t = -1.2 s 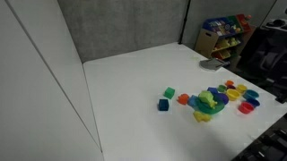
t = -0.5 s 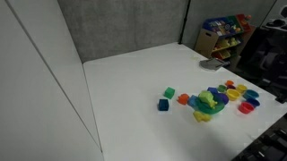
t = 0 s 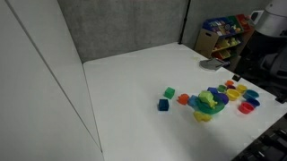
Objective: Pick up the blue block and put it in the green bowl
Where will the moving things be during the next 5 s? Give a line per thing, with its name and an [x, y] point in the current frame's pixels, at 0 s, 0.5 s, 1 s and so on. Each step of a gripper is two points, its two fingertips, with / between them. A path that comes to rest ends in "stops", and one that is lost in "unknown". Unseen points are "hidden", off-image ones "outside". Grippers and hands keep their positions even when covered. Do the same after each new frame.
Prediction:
dark blue block: [164, 105] [164, 105] [164, 105] [164, 105] [164, 105] [164, 105] [164, 105] [164, 105] [164, 103] [172, 97] [189, 95]
gripper: [249, 70]/[236, 80] [221, 71]/[209, 79] [196, 83]/[184, 88] [189, 89]/[176, 93] [187, 94]/[175, 98] [178, 99]/[166, 103] [173, 101]/[160, 103] [170, 102]/[159, 104] [168, 103]/[161, 104] [174, 96]/[167, 97] [193, 92]/[185, 93]

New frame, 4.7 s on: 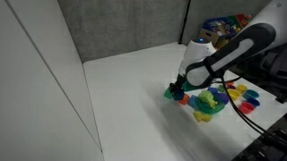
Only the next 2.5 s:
dark blue block: [178, 94] [199, 95] [213, 101] [216, 104] stops
gripper: [182, 93]/[174, 95] [203, 94]/[196, 96] [218, 99]/[210, 101] [222, 98]/[211, 101] [225, 92]/[212, 95] [225, 79]/[211, 83]

